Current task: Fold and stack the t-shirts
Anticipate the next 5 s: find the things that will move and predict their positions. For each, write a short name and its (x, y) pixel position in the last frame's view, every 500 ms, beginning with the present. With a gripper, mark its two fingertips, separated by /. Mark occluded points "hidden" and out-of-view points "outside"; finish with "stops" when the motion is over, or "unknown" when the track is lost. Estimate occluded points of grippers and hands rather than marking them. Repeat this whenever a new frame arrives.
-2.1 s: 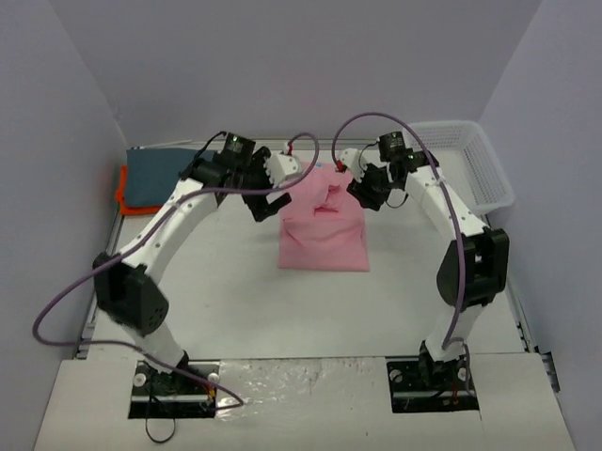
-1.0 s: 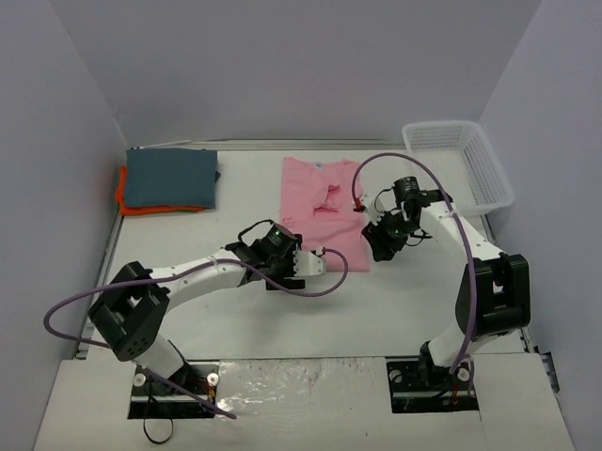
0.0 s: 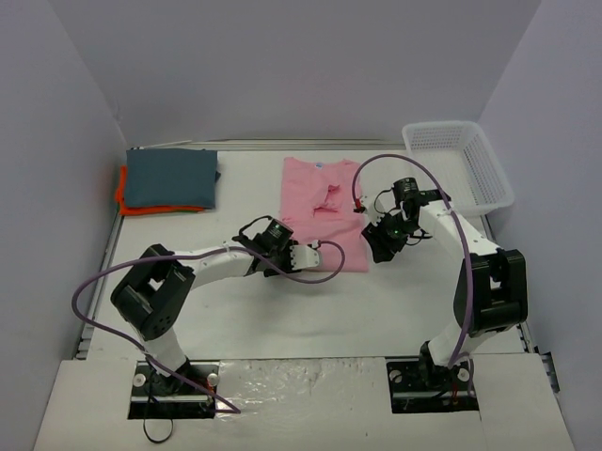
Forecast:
pink t-shirt: (323, 216) (323, 216) (321, 216) (318, 220) (315, 221) (314, 221) (311, 221) (311, 223) (316, 232) (315, 249) (316, 254)
robot's left gripper: (278, 258)/(279, 267) (281, 264)/(281, 266) (279, 260)/(279, 262) (276, 271)/(277, 273) (276, 271)/(277, 273) (274, 271)/(275, 273) (275, 271)/(276, 273) (272, 271)/(272, 273) (268, 273)/(268, 275) (265, 280)/(265, 282) (266, 266)/(265, 268)
robot's right gripper: (375, 260)/(382, 251) (376, 257)/(383, 248) (373, 265)/(378, 253) (364, 278)/(366, 265) (355, 283)/(356, 270) (351, 284)/(351, 273) (348, 275)/(349, 271) (353, 275)/(353, 273) (362, 275)/(362, 273) (366, 277)/(366, 275) (362, 262)/(362, 260)

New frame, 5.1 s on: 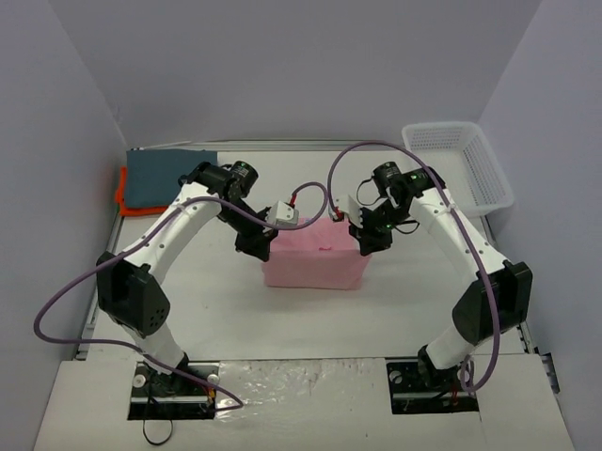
pink t-shirt: (316, 255) (315, 243) (310, 232) (309, 231) (308, 229) (308, 229) (308, 229) (307, 228) (307, 226) stops
robot's left gripper: (268, 258)/(267, 260) (269, 239)/(268, 241) (265, 220)/(265, 222) (244, 206)/(255, 224) (225, 174)/(249, 192) (192, 198)/(221, 202) (201, 209)/(226, 207) (198, 211)/(224, 209) (208, 216)/(228, 209) (235, 231)/(249, 216) (260, 246)/(274, 229)
robot's right gripper: (362, 253)/(362, 251) (356, 222)/(356, 220) (343, 197)/(343, 195) (327, 193)/(331, 184) (340, 178)/(348, 165) (298, 245)/(301, 227) (291, 265)/(292, 247) (277, 267)/(277, 264) (271, 250)/(271, 248) (271, 244)/(271, 242) (277, 242)/(277, 240)

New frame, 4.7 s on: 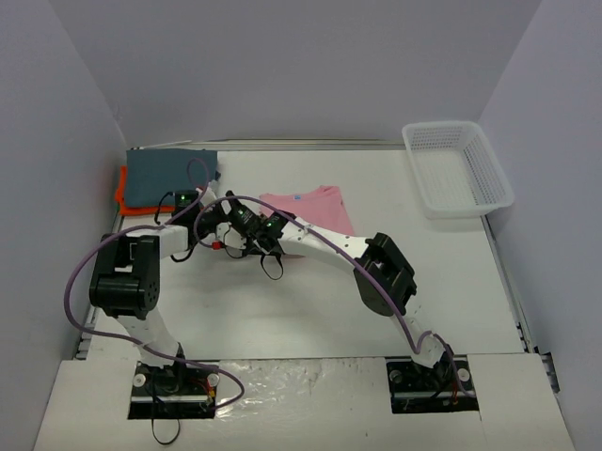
pink t-shirt: (307, 223) (305, 222) (305, 221) (305, 221) (307, 221) (303, 217) (279, 198) (247, 177) (227, 181) (217, 180) (208, 169)
robot's left gripper: (248, 235)/(262, 220) (263, 242)/(277, 225) (272, 235)/(284, 218) (275, 232)/(284, 221) (283, 231)/(284, 229) (277, 221)/(279, 220) (255, 199)/(257, 198) (227, 164)/(229, 164) (204, 173)/(207, 173) (192, 171)/(196, 171) (189, 147)/(193, 148)
robot's right gripper: (272, 244)/(272, 242) (275, 238)/(275, 235) (275, 235)/(275, 233) (276, 235)/(276, 233) (277, 249)/(278, 231) (344, 243)/(354, 211) (374, 247)/(391, 222) (372, 251)/(388, 228) (371, 255)/(387, 232) stops

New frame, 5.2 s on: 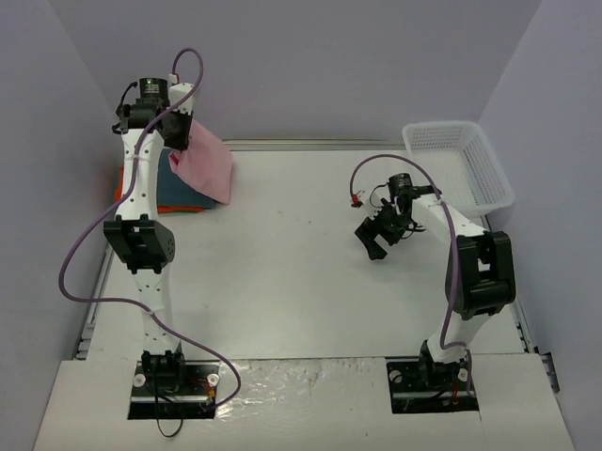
pink t-shirt: (203, 163) (192, 159) (184, 157) (178, 159) (173, 161) (169, 166) (167, 174) stops
robot's left gripper: (184, 146)/(188, 147) (169, 143)/(172, 144) (160, 145)/(163, 146) (146, 145)/(150, 146) (143, 151)/(147, 151) (122, 151)/(137, 156) (92, 147)/(126, 156) (106, 171)/(151, 177) (135, 218)/(174, 222) (129, 228)/(168, 230) (130, 227)/(169, 230)
robot's right gripper: (371, 258)/(387, 235) (371, 260)/(387, 238) (371, 261)/(387, 239) (372, 264)/(389, 244) (374, 265)/(391, 245) (379, 262)/(398, 244) (379, 263)/(397, 245) (356, 243)/(373, 215) (380, 236)/(411, 215) (405, 228)/(442, 217) (408, 227)/(445, 219)

